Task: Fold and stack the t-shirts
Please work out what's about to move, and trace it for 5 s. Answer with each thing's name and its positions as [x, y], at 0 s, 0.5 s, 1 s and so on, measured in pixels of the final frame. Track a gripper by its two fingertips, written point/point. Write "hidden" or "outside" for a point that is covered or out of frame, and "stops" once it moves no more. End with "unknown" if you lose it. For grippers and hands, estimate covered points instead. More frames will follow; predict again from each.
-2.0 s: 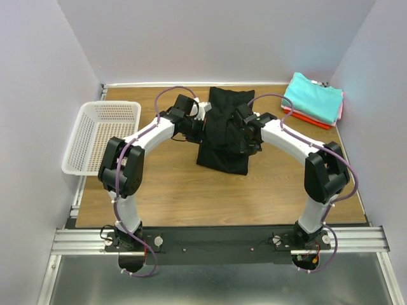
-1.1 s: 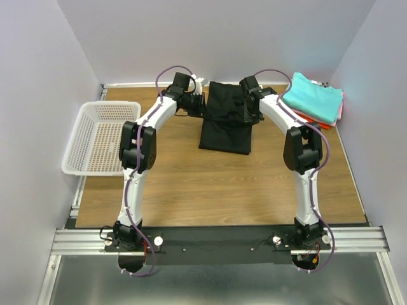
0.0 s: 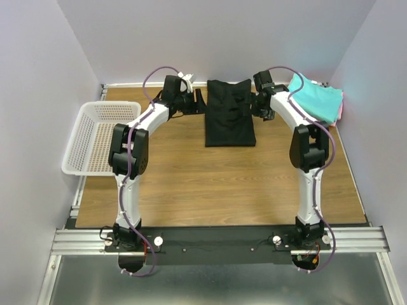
black t-shirt: [230, 114] [230, 114] [230, 114] [230, 114] [230, 114] [231, 115] [230, 122] [229, 134] [227, 149] [226, 158] [227, 155]
robot's left gripper: [200, 112]/[210, 110] [197, 139]/[207, 138] [201, 140]/[210, 140] [204, 142]/[212, 142] [207, 144]/[211, 144] [211, 145]/[211, 145] [204, 151]/[204, 151] [197, 159]/[197, 159] [192, 166]/[192, 166] [195, 160]/[195, 160] [197, 148]/[197, 148]
robot's right gripper: [245, 118]/[263, 120] [248, 141]/[260, 142] [250, 142]/[258, 143] [250, 142]/[257, 143] [250, 142]/[257, 143] [253, 144]/[253, 144] [257, 149]/[257, 149] [260, 159]/[260, 159] [259, 174]/[259, 174] [261, 161]/[261, 161] [260, 146]/[260, 146]

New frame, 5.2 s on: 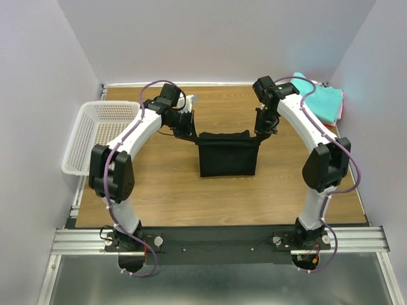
black t-shirt: [228, 154] [231, 148] [233, 144] [233, 144] [233, 144] [233, 144] [232, 140] [229, 136] [223, 137] [218, 139] [218, 140]
robot's left gripper: [198, 141]/[198, 141] [198, 127]/[203, 126] [190, 121]/[200, 117] [206, 120]/[216, 118] [210, 126]/[217, 124] [214, 127]/[214, 127] [212, 118]/[212, 118] [205, 120]/[205, 120] [198, 121]/[198, 121] [186, 131]/[192, 128] [180, 124]/[193, 120]
robot's right gripper: [260, 141]/[260, 141] [250, 125]/[262, 127] [254, 124]/[272, 127] [258, 128]/[272, 133] [256, 134]/[264, 137] [257, 135]/[257, 135] [258, 124]/[258, 124] [252, 118]/[252, 118] [245, 117]/[245, 117] [232, 115]/[242, 119] [237, 112]/[252, 116]

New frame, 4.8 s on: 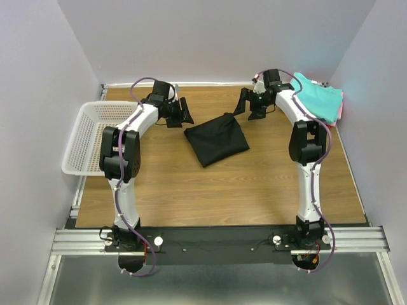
black t-shirt: [218, 140] [218, 140] [218, 140] [218, 140] [219, 140] [220, 140] [221, 140] [238, 131] [259, 118] [273, 101] [286, 88]
robot's left gripper: [182, 126]/[193, 121] [180, 122]/[193, 118] [184, 139]/[196, 135] [192, 144]/[196, 142] [196, 145]/[196, 145] [197, 145]/[198, 145] [197, 143]/[203, 140] [194, 139]/[202, 136] [190, 138]/[199, 135] stops
robot's right gripper: [233, 115]/[247, 119] [250, 109]/[264, 114] [248, 117]/[260, 123] [245, 126]/[257, 132] [235, 127]/[246, 132] [223, 131]/[232, 135] [228, 138]/[228, 138] [245, 127]/[245, 127] [269, 111]/[269, 111] [281, 90]/[281, 90] [293, 75]/[293, 75]

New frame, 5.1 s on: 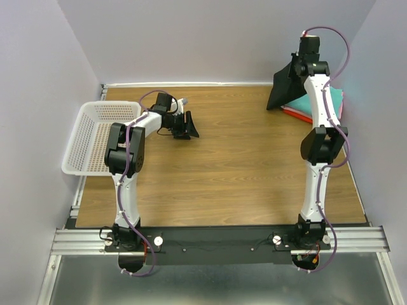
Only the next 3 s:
black t-shirt: [288, 86] [300, 77] [307, 78] [308, 84] [311, 88] [314, 92] [316, 95]
robot's left gripper: [190, 138]/[199, 135] [190, 139]/[199, 136] [189, 140]/[198, 138] [188, 142]/[197, 139] [186, 141]/[195, 139] [182, 126]/[193, 124] [180, 108]/[194, 107]
robot's right gripper: [294, 74]/[294, 74] [310, 64]/[310, 64] [318, 68]/[318, 68] [324, 76]/[324, 76] [321, 80]/[342, 85] [314, 76]/[337, 81] [257, 120]/[278, 121]

